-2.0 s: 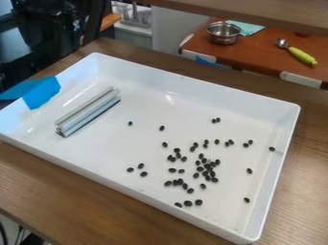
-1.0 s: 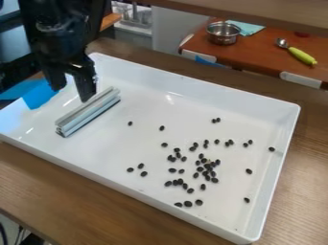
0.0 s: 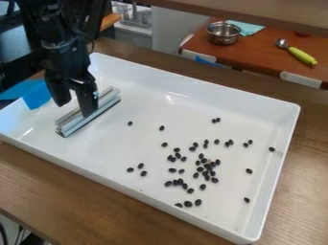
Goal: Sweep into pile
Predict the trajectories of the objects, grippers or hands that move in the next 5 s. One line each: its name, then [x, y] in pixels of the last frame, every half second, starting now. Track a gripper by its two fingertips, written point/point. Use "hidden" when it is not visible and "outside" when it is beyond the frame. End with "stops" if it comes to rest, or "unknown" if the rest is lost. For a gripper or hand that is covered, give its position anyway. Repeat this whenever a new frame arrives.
silver metal bar: [88, 112] [88, 112] [89, 113] [93, 116] [114, 132] [134, 149] [155, 158] [175, 165] [182, 158] [168, 129] [153, 100]
black beans: [197, 166] [197, 166] [197, 166] [197, 166] [197, 166] [198, 166] [203, 167] [209, 169] [213, 172] [216, 179] [218, 186]
black robot gripper: [64, 104]/[90, 115] [68, 106]/[90, 115] [73, 108]/[91, 116] [80, 113]/[95, 120] [100, 130]/[116, 138] [121, 147]/[136, 156] [141, 156]/[158, 165] [163, 163]/[180, 173] [169, 156]/[187, 165] [154, 127]/[170, 136] [139, 98]/[154, 106]

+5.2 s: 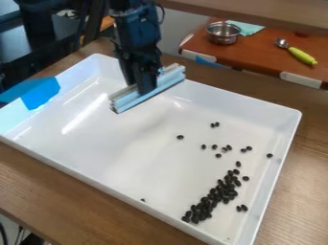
silver metal bar: [148, 88] [150, 98] [153, 108] [162, 116] [175, 123] [192, 135] [208, 148] [219, 161] [205, 142] [187, 115] [184, 116]
black beans: [219, 188] [219, 188] [219, 188] [219, 188] [219, 188] [219, 189] [219, 191] [217, 196] [216, 198] stops
black robot gripper: [133, 86]/[147, 94] [138, 95]/[149, 102] [142, 103]/[150, 111] [151, 110]/[159, 118] [164, 117]/[172, 126] [181, 129]/[189, 138] [195, 141]/[204, 151] [205, 155]/[215, 165] [191, 137]/[201, 146] [172, 111]/[182, 119] [170, 112]/[180, 120]

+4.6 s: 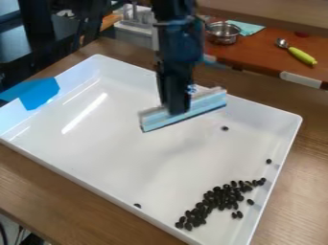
silver metal bar: [183, 109] [184, 118] [186, 127] [187, 135] [203, 159] [217, 182] [209, 179] [194, 158] [178, 138] [199, 154] [218, 175]
black beans: [217, 199] [217, 199] [217, 199] [217, 199] [216, 202] [212, 207] [206, 216] stops
white plastic tray: [153, 144] [153, 144] [153, 144] [153, 144] [152, 145] [151, 147] [147, 152] stops
black robot gripper: [168, 105]/[178, 114] [170, 113]/[180, 122] [173, 121]/[182, 130] [175, 129]/[185, 138] [190, 151]/[199, 162] [202, 173]/[212, 185] [194, 170]/[203, 183] [180, 151]/[190, 162] [167, 132]/[177, 142] [187, 148]/[196, 159] [204, 165]/[215, 178]

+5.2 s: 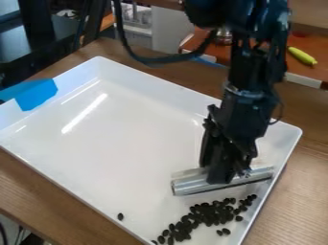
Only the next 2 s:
silver metal bar: [222, 180] [172, 122] [95, 100] [78, 114] [78, 117]
black robot gripper: [208, 170]/[218, 183] [158, 117]/[169, 127] [84, 95]/[94, 103] [65, 109]/[76, 119] [61, 112]/[78, 125]

